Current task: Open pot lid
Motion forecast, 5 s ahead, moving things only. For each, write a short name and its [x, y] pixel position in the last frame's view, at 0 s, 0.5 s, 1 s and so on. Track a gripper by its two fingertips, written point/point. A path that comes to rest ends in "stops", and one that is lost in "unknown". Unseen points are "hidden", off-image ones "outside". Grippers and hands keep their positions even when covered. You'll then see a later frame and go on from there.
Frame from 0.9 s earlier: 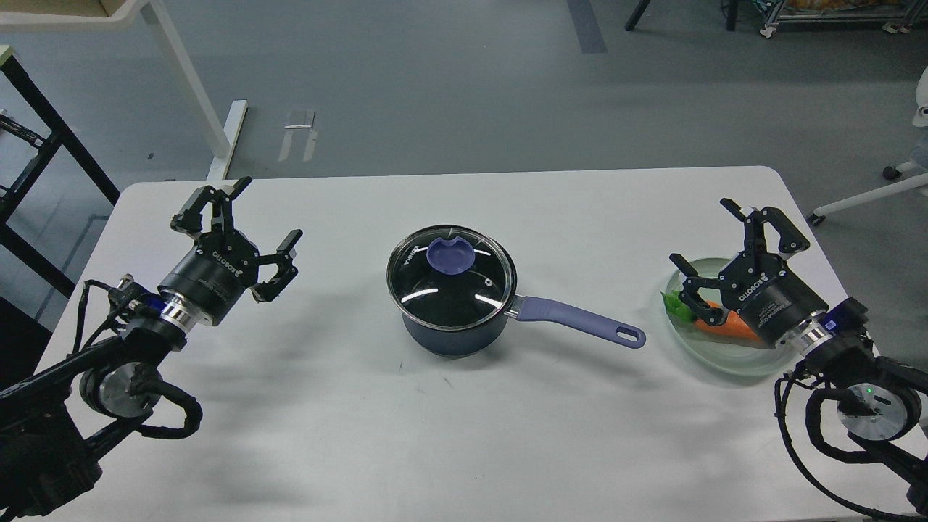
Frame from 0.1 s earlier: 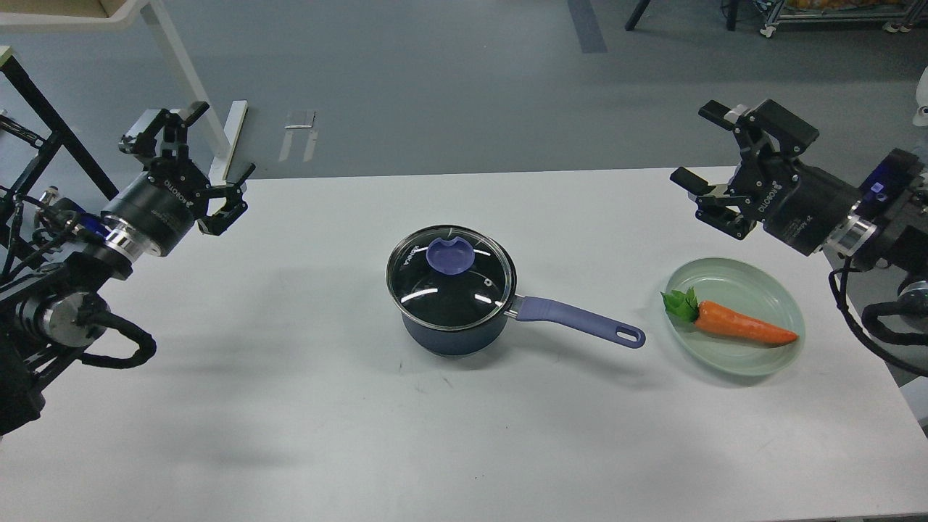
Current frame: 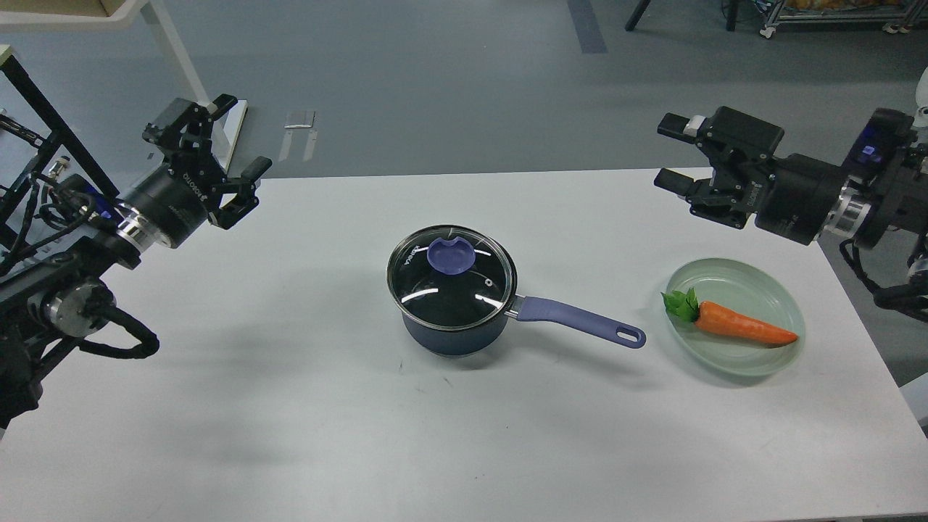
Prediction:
glass lid with purple knob: [451, 277] [451, 277] [451, 277] [452, 277] [453, 276] [453, 276] [452, 276] [451, 276] [430, 239] [305, 249] [266, 290]
robot's left gripper: [234, 98]/[267, 156] [316, 88]/[324, 141] [355, 95]/[354, 142] [375, 102]/[372, 147] [407, 122]/[387, 148] [474, 245]/[443, 198] [470, 277]/[442, 229] [466, 278]/[447, 246] [452, 255]/[442, 236] [312, 223]/[298, 203] [262, 304]/[245, 285]
robot's right gripper: [658, 119]/[653, 171] [562, 287]/[591, 249] [561, 339]/[579, 296] [559, 342]/[570, 315] stops

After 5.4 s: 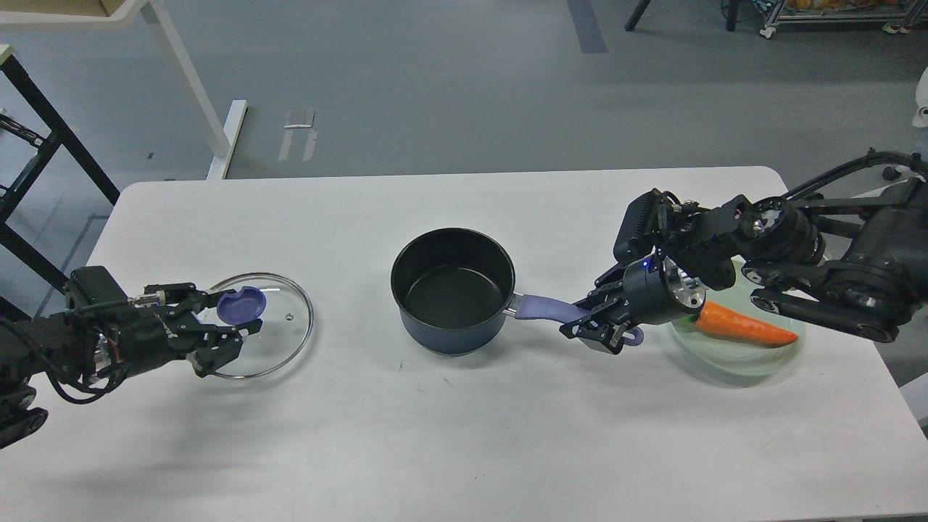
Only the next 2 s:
robot's left gripper: [260, 326]/[237, 301] [257, 337]/[221, 299] [245, 156]/[227, 191] [221, 99]/[228, 152] [235, 99]/[263, 159]
robot's right gripper: [561, 335]/[568, 316] [561, 334]/[568, 315] [561, 344]/[577, 301] [563, 273]/[595, 241] [642, 94]/[642, 146]

